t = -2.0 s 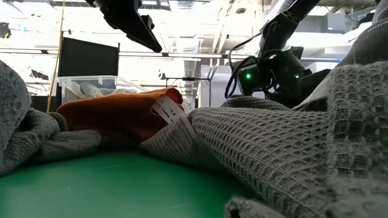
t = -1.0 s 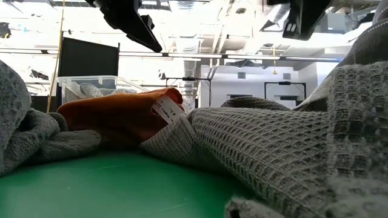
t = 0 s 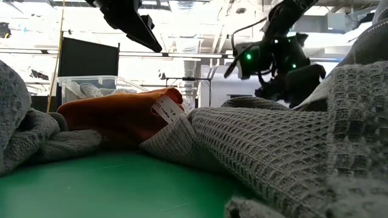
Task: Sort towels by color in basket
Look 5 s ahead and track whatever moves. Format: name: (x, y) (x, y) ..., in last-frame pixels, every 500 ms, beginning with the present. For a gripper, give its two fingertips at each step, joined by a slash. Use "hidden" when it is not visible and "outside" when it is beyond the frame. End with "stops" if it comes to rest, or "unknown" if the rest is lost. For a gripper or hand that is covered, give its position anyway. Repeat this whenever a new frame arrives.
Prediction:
dark grey checked towel: (352, 88) (352, 88) (349, 79) (347, 70) (346, 71) (346, 72) (347, 73) stops
robot's right gripper: (323, 131)/(321, 138) (327, 150)/(325, 151) (315, 129)/(315, 129) (304, 25)/(304, 25) outside outside outside outside outside (329, 21)/(321, 48) (323, 48)/(323, 81)

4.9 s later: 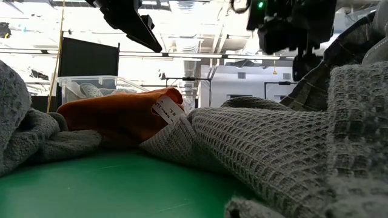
dark grey checked towel: (348, 73) (357, 77) (363, 77) (342, 61) hidden hidden hidden hidden (369, 65) (361, 70) (362, 73)
clear plastic bin: hidden hidden hidden hidden hidden (386, 82) (385, 82) (379, 83) (363, 86) (360, 88) (360, 88)
robot's right gripper: (322, 41)/(321, 74) (330, 47)/(331, 87) (373, 58)/(369, 76) (347, 39)/(346, 40) outside outside outside outside outside outside outside

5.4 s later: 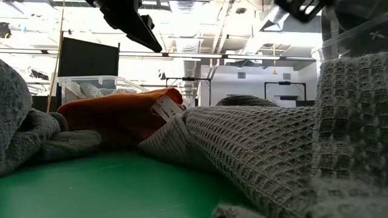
dark grey checked towel: (363, 76) (365, 79) (367, 79) (367, 79) (365, 79) (364, 82) (365, 87) (365, 90) (365, 91) stops
grey waffle towel: (286, 142) (286, 142) (286, 142) (266, 151) (258, 148) (270, 119) (290, 80) (324, 56) (340, 56) (341, 62) (340, 64)
robot's right gripper: outside outside/(329, 95) outside/(327, 171) (301, 162)/(278, 159) (275, 144)/(273, 144) (253, 46)/(252, 47) outside outside outside outside outside

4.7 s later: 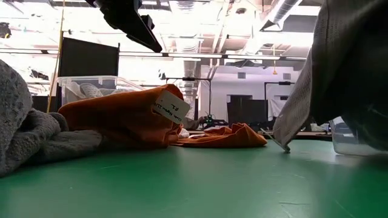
grey waffle towel: (341, 64) (339, 64) (339, 64) (339, 64) (339, 64) (337, 67) (333, 61) (328, 37) (349, 27) (358, 22) (361, 21)
robot's right gripper: outside outside outside outside outside/(306, 10) (334, 37)/(311, 54) (325, 45)/(323, 46) (323, 7)/(322, 8) outside outside outside

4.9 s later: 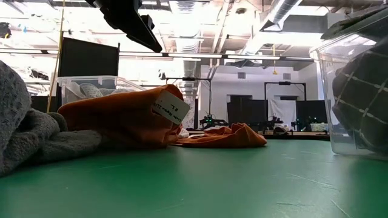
robot's left gripper: (158, 49)/(152, 43) (158, 49)/(152, 43) (163, 45)/(157, 38) (143, 59)/(138, 58) (121, 51)/(117, 49) (95, 66)/(91, 64) (93, 70)/(89, 69) stops

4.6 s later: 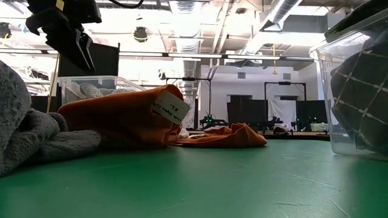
orange cloth with white tag: (126, 117) (126, 117) (126, 117) (126, 117) (126, 117) (126, 117) (132, 124) (145, 110) (170, 48) (192, 23) (213, 10)
robot's left gripper: (94, 70)/(89, 69) (94, 70)/(89, 69) (98, 68)/(93, 66) (118, 52)/(116, 49) (117, 65)/(111, 60) (134, 94)/(117, 99) (142, 134)/(122, 144) (138, 129)/(137, 130) (170, 40)/(170, 40) outside outside
robot's right gripper: outside outside outside outside outside outside outside (308, 11)/(289, 32) (332, 14)/(317, 28) (360, 12)/(346, 22) outside

